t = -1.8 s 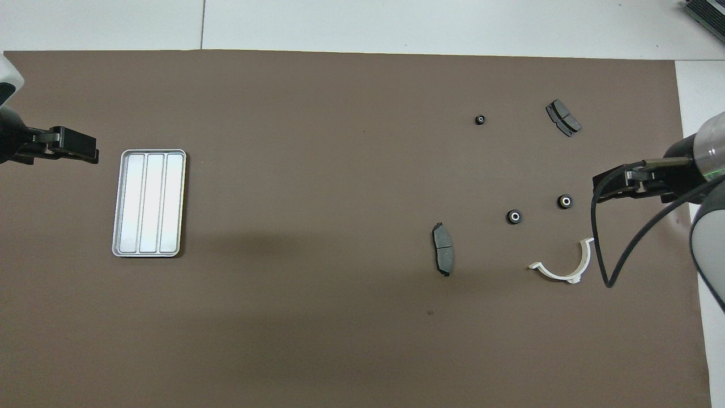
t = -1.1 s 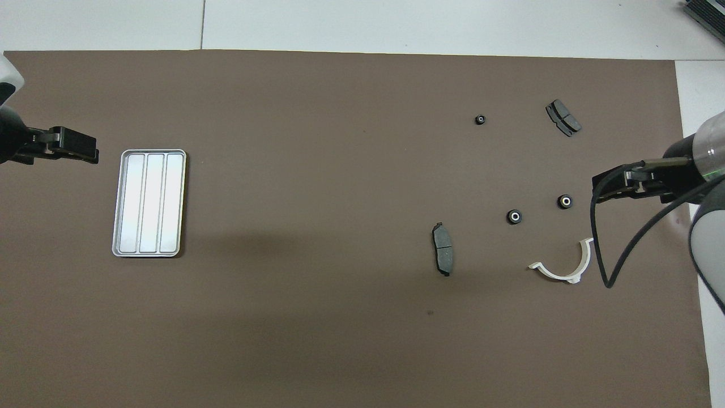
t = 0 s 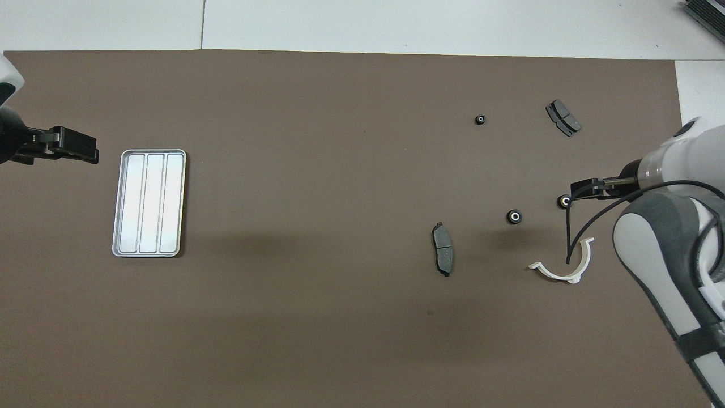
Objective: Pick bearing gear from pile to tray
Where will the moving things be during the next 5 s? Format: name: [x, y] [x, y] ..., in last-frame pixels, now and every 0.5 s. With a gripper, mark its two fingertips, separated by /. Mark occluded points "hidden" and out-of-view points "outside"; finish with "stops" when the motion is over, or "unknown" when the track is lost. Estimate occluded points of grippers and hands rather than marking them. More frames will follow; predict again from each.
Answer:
black bearing gear: [564, 202] [564, 202] [564, 202] [564, 202] [550, 190] [478, 187] hidden hidden hidden hidden hidden
robot's left gripper: [88, 154]/[25, 155] [88, 154]/[25, 155] [88, 154]/[25, 155] [88, 154]/[25, 156] [88, 154]/[25, 156] [88, 155]/[25, 156] [85, 157]/[22, 158] [83, 157]/[21, 159] [84, 157]/[22, 159] [115, 154]/[56, 161] [238, 147]/[186, 155]
robot's right gripper: [622, 193]/[575, 194] [592, 193]/[552, 195] [588, 197]/[551, 199] [573, 198]/[559, 199] [562, 186]/[547, 187] [473, 185]/[458, 182] [388, 200]/[373, 195] [329, 209]/[315, 204] [317, 221]/[303, 216] [333, 218]/[299, 206] [418, 192]/[376, 178]

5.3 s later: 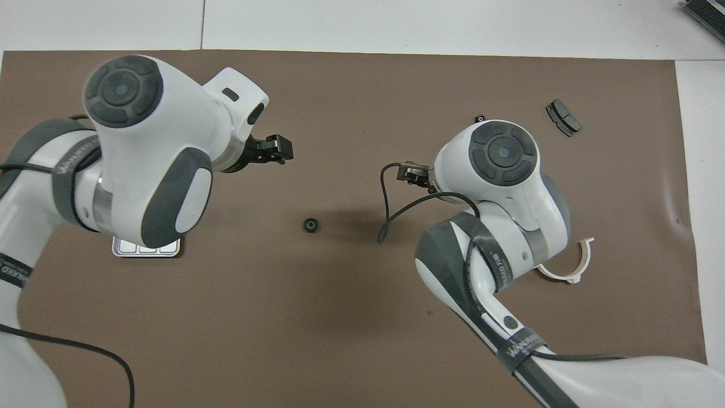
black bearing gear: [310, 226] [310, 226] hidden hidden hidden hidden [177, 181] [135, 205] [137, 216] [138, 221] hidden
black bearing gear: hidden [514, 216] [514, 216] [514, 216] [515, 212] [500, 201] [432, 194] hidden hidden hidden hidden
robot's left gripper: [294, 166]/[247, 171] [329, 211]/[288, 212] [326, 217]/[296, 218] [321, 221]/[300, 221] [316, 219]/[302, 219] [271, 176]/[256, 178] [177, 176]/[161, 177] [138, 203]/[123, 202] [141, 215]/[116, 213] [162, 188]/[120, 184] [239, 162]/[197, 163]
robot's right gripper: [479, 189]/[435, 181] [535, 190]/[494, 190] [535, 207]/[497, 208] [526, 214]/[501, 214] [523, 209]/[509, 209] [503, 192]/[488, 191] [426, 192]/[411, 188] [357, 203]/[342, 198] [327, 212]/[313, 208] [330, 219]/[312, 214] [367, 194]/[328, 181]

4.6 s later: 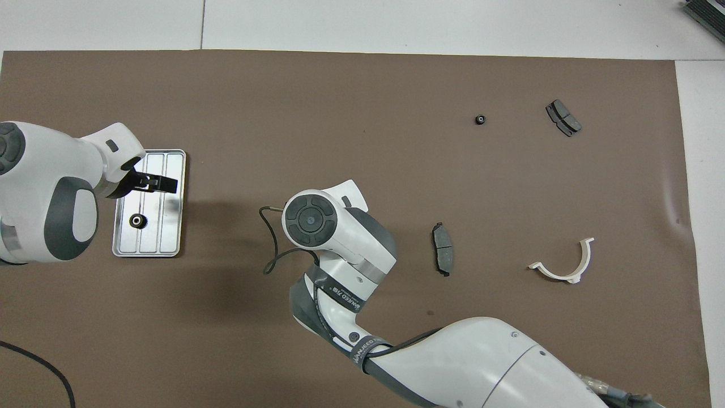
black bearing gear: hidden [321, 221] [321, 221] [321, 221] hidden hidden [261, 181] [209, 191] [149, 203] [152, 212] [156, 220]
robot's left gripper: [177, 178]/[134, 174] [271, 163]/[230, 164] [328, 197]/[290, 195] [329, 214]/[299, 212] [326, 213]/[305, 212] [325, 215]/[310, 214] [281, 179]/[266, 180] [187, 167]/[171, 166] [154, 197]/[140, 194] [157, 205]/[143, 202] [161, 216]/[146, 213]
robot's right gripper: [334, 219]/[309, 211] [396, 176]/[355, 164] [484, 139]/[441, 134] [514, 128]/[475, 129] [504, 115]/[469, 117] [499, 111]/[469, 113] [490, 113]/[471, 114] [482, 113]/[473, 114] [438, 119]/[429, 118] [359, 163]/[349, 161] [328, 199]/[318, 198]

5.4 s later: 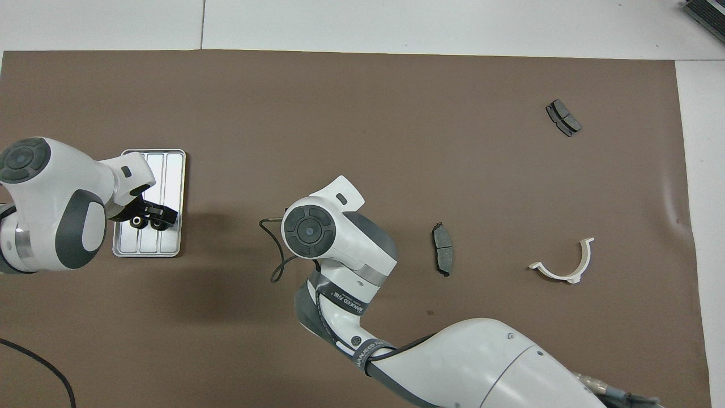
small black bearing gear: hidden hidden [319, 219] [319, 219] hidden hidden hidden hidden hidden hidden [126, 188]
robot's left gripper: [167, 215]/[135, 208] [195, 189]/[155, 184] [276, 183]/[238, 183] [332, 210]/[299, 210] [332, 212]/[304, 211] [329, 215]/[310, 214] [323, 215]/[313, 214] [269, 176]/[258, 177] [171, 170]/[160, 170] [145, 177]/[130, 176] [153, 165]/[110, 162]
robot's right gripper: [326, 212]/[316, 212] [348, 198]/[310, 194] [412, 172]/[365, 161] [490, 162]/[437, 152] [607, 166]/[546, 158] [627, 178]/[567, 172] [628, 181]/[569, 177] [636, 190]/[577, 188] stops

